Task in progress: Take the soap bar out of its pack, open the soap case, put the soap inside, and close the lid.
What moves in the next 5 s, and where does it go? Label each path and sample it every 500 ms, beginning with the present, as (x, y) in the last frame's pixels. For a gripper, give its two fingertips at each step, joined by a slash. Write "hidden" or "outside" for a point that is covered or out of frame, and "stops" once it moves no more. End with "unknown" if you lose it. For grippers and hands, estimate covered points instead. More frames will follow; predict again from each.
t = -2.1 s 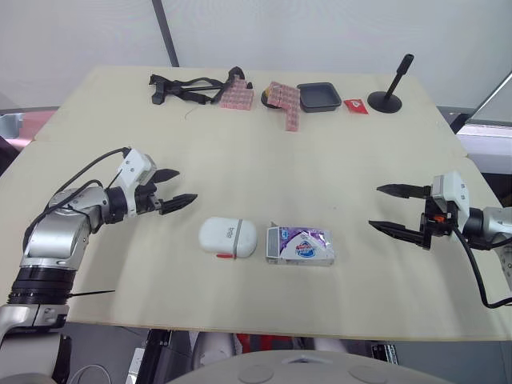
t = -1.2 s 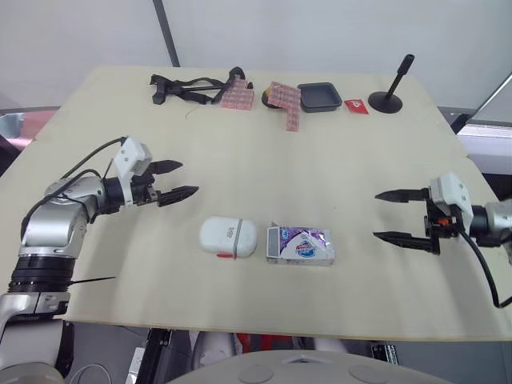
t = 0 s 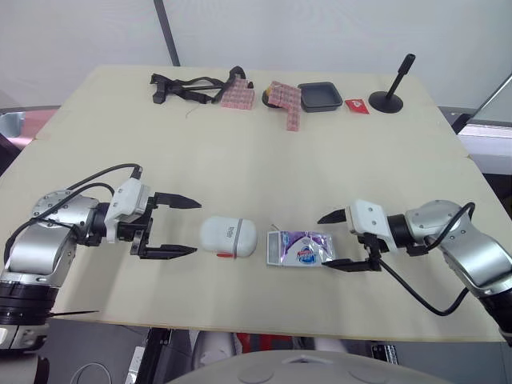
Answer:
purple and white soap carton: (301, 249) (301, 252) (300, 243) (300, 243) (299, 243) (298, 242) (297, 242) (299, 240) (315, 219) (326, 218) (356, 190)
left gripper: (202, 206)/(198, 249) (204, 210)/(201, 252) (204, 210)/(201, 252) (206, 211)/(203, 253) (208, 211)/(204, 254) stops
right gripper: (317, 222)/(322, 263) (317, 227)/(322, 268) (318, 222)/(323, 265) (318, 220)/(322, 261) (318, 221)/(320, 257) (318, 224)/(319, 256) (318, 227)/(318, 254) (321, 226)/(321, 252) (338, 202)/(339, 229) (346, 199)/(350, 225) (380, 183)/(374, 203)

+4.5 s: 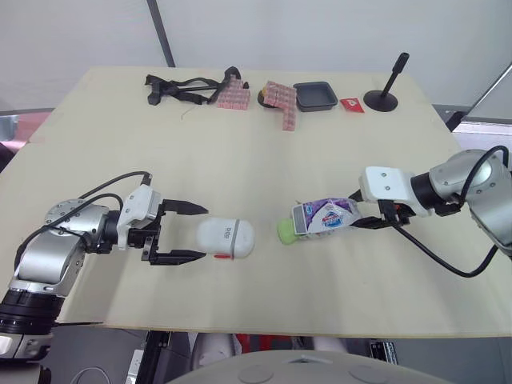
purple and white soap carton: (326, 218) (356, 190) (387, 163) (408, 171) (410, 184) stops
white soap case body with red tab: (219, 237) (219, 237) (219, 237) (219, 237) (219, 237) (219, 237) (219, 237) (219, 237) (219, 237) (222, 236) (234, 223)
white soap case lid: (247, 238) (247, 238) (247, 238) (247, 238) (247, 238) (247, 238) (247, 238) (247, 238) (247, 238) (250, 237) (263, 224)
left gripper: (209, 212)/(207, 254) (210, 211)/(208, 253) (211, 210)/(209, 252) (212, 210)/(210, 251) (213, 210)/(210, 252) (211, 206)/(208, 248) (218, 213)/(210, 254) (221, 216)/(213, 254) (224, 217)/(218, 256) (226, 216)/(221, 253) (238, 203)/(235, 241)
right gripper: (346, 199)/(350, 225) (380, 183)/(374, 203) (414, 166)/(398, 181) (426, 179)/(408, 186) (421, 185)/(402, 194) (410, 153)/(385, 179) (359, 231)/(364, 278) (352, 231)/(357, 278) (353, 228)/(355, 273) (352, 227)/(355, 271) (342, 205)/(343, 241)

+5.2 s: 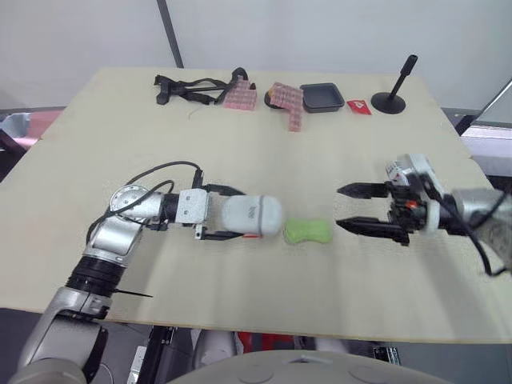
white soap case body with red tab: (242, 215) (259, 197) (261, 199) (263, 201) (265, 203) (265, 205) (263, 206) (262, 207) (259, 207) (253, 206) (246, 203)
white soap case lid: (272, 215) (290, 194) (292, 197) (293, 200) (298, 203) (312, 205) (337, 206) (362, 207) (378, 210) (381, 215) (380, 217)
grey slotted soap tray: hidden hidden hidden hidden hidden hidden hidden hidden (267, 207) (262, 206) (255, 204)
left gripper: (246, 194)/(244, 234) (262, 177)/(264, 216) (263, 179)/(265, 219) (265, 180)/(266, 221) (267, 182)/(268, 224) (267, 184)/(269, 226) (265, 185)/(267, 226) (262, 187)/(264, 227) (258, 188)/(261, 227) (252, 187)/(255, 226) (244, 184)/(247, 222)
right gripper: (336, 190)/(335, 222) (302, 202)/(293, 213) (295, 202)/(291, 210) (289, 202)/(290, 206) (292, 203)/(295, 207) (308, 203)/(309, 210) (337, 201)/(334, 213) (366, 199)/(360, 217) (378, 199)/(371, 224) (364, 203)/(361, 235) (351, 212)/(352, 254)

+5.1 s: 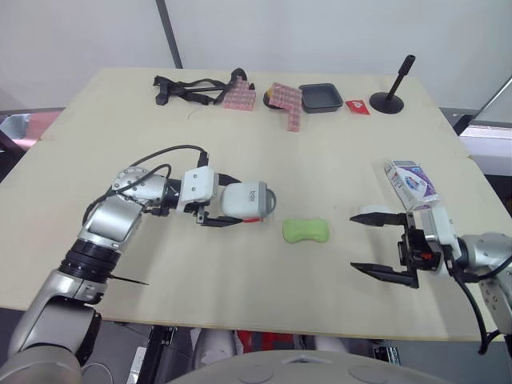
white soap case body with red tab: (243, 201) (244, 209) (240, 215) (228, 218) (215, 221) (207, 222) (205, 222) stops
grey slotted soap tray: (253, 202) (257, 213) (259, 220) (258, 224) (257, 227) (257, 228) stops
left gripper: (242, 182)/(243, 220) (242, 190)/(241, 226) (238, 195)/(234, 231) (226, 198)/(221, 234) (214, 200)/(208, 237) (208, 201)/(201, 238) (214, 192)/(208, 230) (213, 209)/(215, 251) (203, 227)/(213, 269) (182, 214)/(192, 255) (177, 204)/(186, 246)
right gripper: (349, 219)/(350, 263) (344, 224)/(345, 267) (342, 226)/(342, 269) (342, 224)/(343, 267) (343, 222)/(344, 265) (344, 222)/(344, 264) (344, 218)/(345, 261) (328, 205)/(329, 247) (303, 200)/(305, 239) (296, 206)/(300, 244) (296, 213)/(299, 242)

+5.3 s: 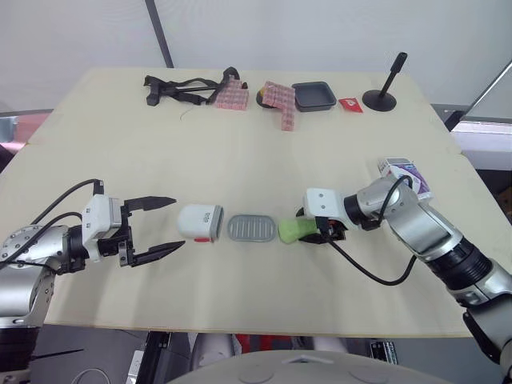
green soap bar: (302, 230) (284, 228) (267, 226) (250, 224) (254, 226) stops
left gripper: (177, 200)/(186, 242) (177, 199)/(186, 240) (177, 198)/(186, 239) (178, 197)/(186, 238) (178, 198)/(187, 239) (185, 205)/(189, 246) (193, 202)/(189, 242) (198, 196)/(192, 233) (204, 202)/(197, 239) stops
right gripper: (295, 216)/(298, 239) (279, 215)/(281, 237) (263, 213)/(264, 235) (246, 212)/(247, 234) (248, 202)/(247, 242) (267, 190)/(264, 229) (308, 205)/(306, 247) (316, 229)/(315, 271) (320, 224)/(318, 267) stops

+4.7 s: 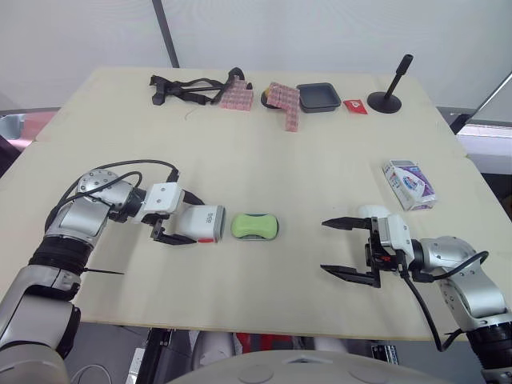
green soap bar: (254, 226) (254, 226) (254, 226) (254, 226) (254, 226) (254, 226) (254, 226) (255, 226) (267, 225) (285, 217) (278, 220)
white soap case body with red tab: (202, 224) (202, 224) (203, 224) (204, 223) (205, 222) (207, 224) (209, 225) (210, 226) (211, 225) (236, 221) (240, 221)
grey slotted soap tray: (253, 228) (253, 228) (253, 228) (253, 228) (253, 228) (253, 228) (253, 228) (255, 228) (267, 227) (285, 220) (278, 223)
left gripper: (205, 205)/(198, 242) (206, 205)/(199, 241) (207, 205)/(200, 241) (208, 204)/(201, 239) (209, 203)/(202, 238) (210, 206)/(205, 241) (212, 207)/(207, 242) (213, 207)/(207, 242) (214, 206)/(210, 242) (237, 202)/(234, 238) (242, 202)/(240, 238)
right gripper: (321, 223)/(320, 266) (321, 223)/(320, 266) (322, 223)/(321, 266) (299, 209)/(298, 250) (277, 194)/(275, 235) (256, 202)/(254, 239) (254, 208)/(251, 243) (253, 212)/(249, 243) (263, 213)/(261, 239) (281, 205)/(280, 232) (274, 208)/(273, 236)

